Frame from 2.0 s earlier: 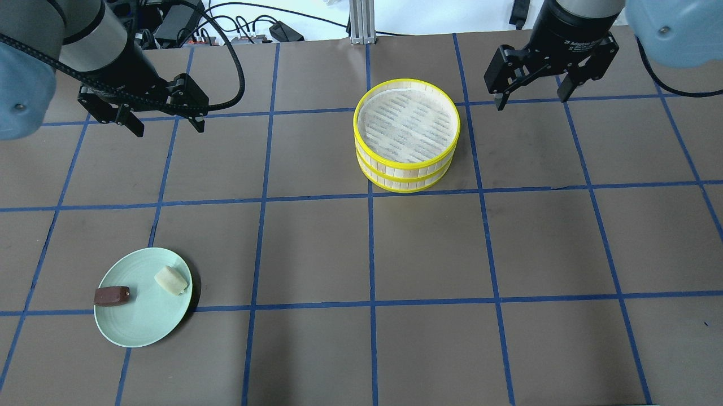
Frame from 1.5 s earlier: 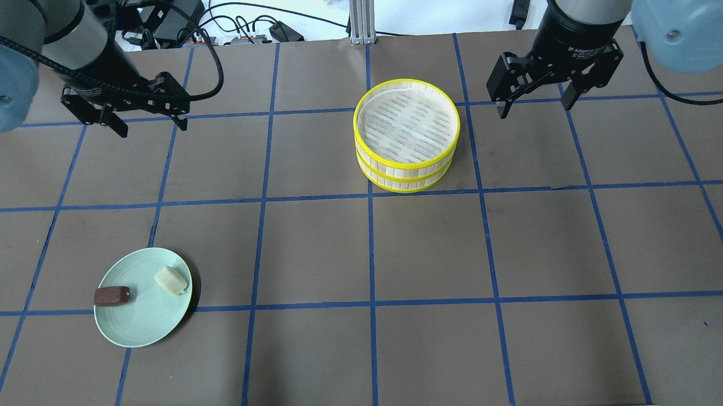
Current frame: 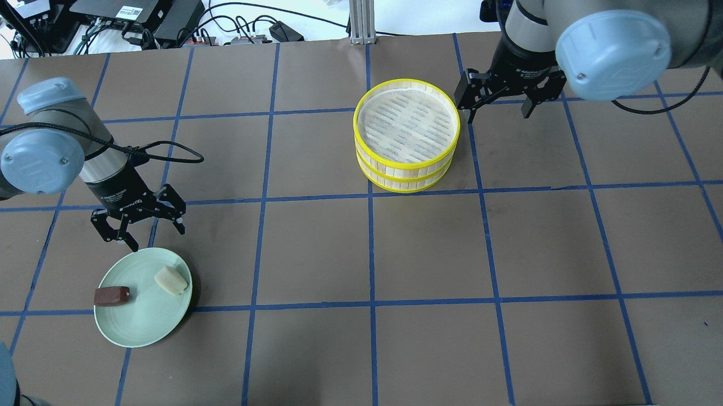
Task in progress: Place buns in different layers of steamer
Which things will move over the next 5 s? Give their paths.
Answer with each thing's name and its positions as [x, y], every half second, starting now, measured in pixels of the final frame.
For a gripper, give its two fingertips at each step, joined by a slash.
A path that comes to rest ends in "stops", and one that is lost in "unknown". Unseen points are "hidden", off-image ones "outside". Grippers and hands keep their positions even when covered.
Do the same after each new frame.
white bun: [171, 281] [171, 281] [171, 281] [171, 281] [169, 283] [166, 283] [166, 283] [166, 283] [163, 268] [176, 217] [231, 150]
yellow-rimmed steamer layer: [407, 129] [407, 129] [407, 129] [407, 129] [407, 129] [407, 129] [407, 129] [406, 129] [429, 112] [487, 98] [556, 107]
robot's left gripper: [140, 248]/[182, 232] [139, 264]/[182, 249] [145, 271]/[184, 257] [147, 276]/[183, 263] [145, 282]/[177, 270] [141, 284]/[169, 271] [147, 283]/[175, 270] [152, 286]/[175, 276] [157, 274]/[163, 271] [154, 213]/[159, 211] [218, 146]/[221, 144]
robot's right gripper: [471, 119]/[523, 115] [449, 120]/[497, 118] [437, 124]/[482, 123] [428, 123]/[470, 122] [429, 125]/[468, 124] [441, 129]/[466, 128] [450, 130]/[460, 130] [455, 129]/[459, 129] [470, 111]/[474, 111] [548, 92]/[552, 92] [619, 96]/[624, 96]

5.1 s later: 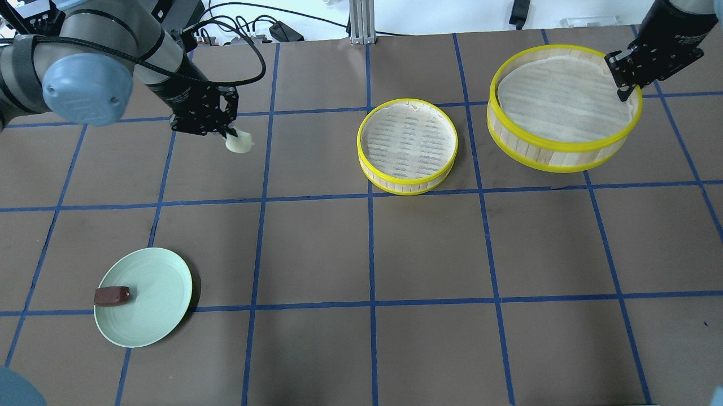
white bun: [238, 141] [327, 111] [379, 129] [395, 143] [391, 147] [383, 153] [382, 155] hidden hidden hidden hidden
yellow-rimmed steamer layer: [565, 108] [575, 114] [572, 117] [572, 119] [571, 118] [567, 115] [533, 107] [488, 108] [433, 115] [410, 120] [408, 125]
robot's left gripper: [229, 140]/[232, 139] [317, 110]/[320, 108] [372, 126]/[375, 124] [390, 142]/[393, 140] [380, 144]/[403, 121] [371, 128]/[398, 99] [283, 135]/[319, 112] [197, 176]/[237, 163] [130, 235]/[175, 226] [96, 267]/[143, 258] [88, 276]/[135, 268]
robot's right gripper: [621, 97]/[626, 96] [630, 102]/[634, 101] [625, 105]/[629, 104] [623, 107]/[627, 106] [625, 105]/[629, 104] [622, 103]/[627, 102] [592, 97]/[596, 96] [517, 96]/[521, 96] [472, 109]/[475, 109] [454, 120]/[457, 120] [452, 127]/[456, 127]

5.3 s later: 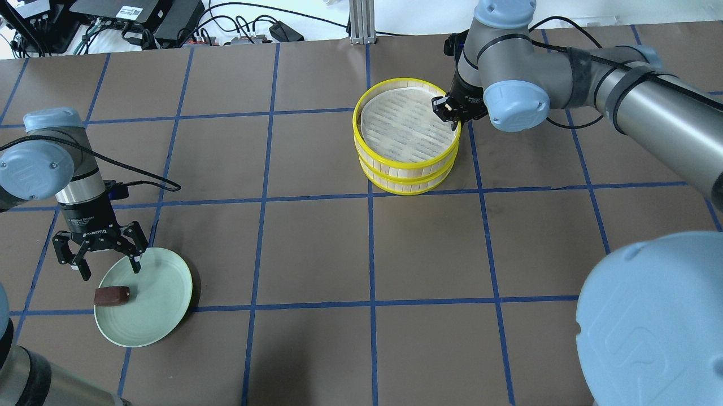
brown bun: [112, 295] [112, 295] [112, 295] [112, 295] [112, 295] [112, 295] [112, 295] [116, 293] [124, 265] [143, 216] [239, 132]
robot's left gripper: [90, 279]/[137, 272] [89, 280]/[135, 274] [87, 285]/[134, 280] [85, 289]/[132, 284] [87, 295]/[133, 289] [84, 302]/[130, 295] [94, 301]/[134, 293] [111, 294]/[123, 291] [118, 272]/[127, 269] [151, 190]/[158, 186] [254, 111]/[260, 105]
robot's right gripper: [454, 127]/[458, 127] [457, 127]/[460, 127] [457, 129]/[461, 129] [447, 122]/[475, 120] [458, 108]/[503, 105] [492, 104]/[540, 100] [503, 99]/[555, 94] [505, 105]/[558, 99] [499, 112]/[551, 107] [506, 114]/[557, 106] [511, 116]/[561, 108]

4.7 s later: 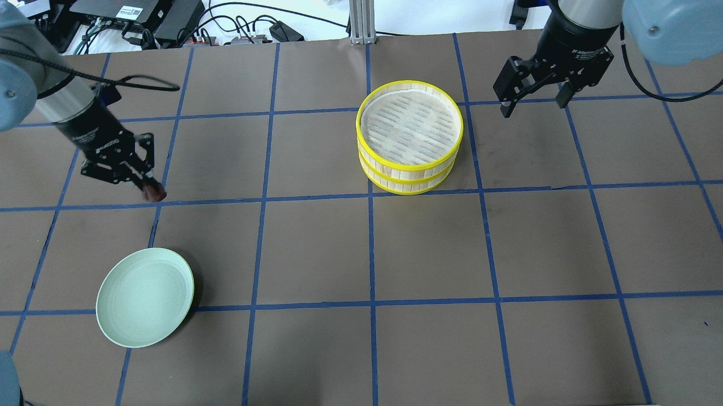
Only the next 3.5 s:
brown bun: [154, 192] [292, 96] [347, 107] [400, 119] [396, 130] [392, 141] [390, 149] [390, 149]
robot's left gripper: [187, 155]/[194, 151] [295, 94]/[300, 88] [374, 97]/[379, 91] [396, 120]/[408, 106] [388, 123]/[418, 87] [339, 112]/[376, 85] [216, 112]/[263, 102] [138, 119]/[192, 114]

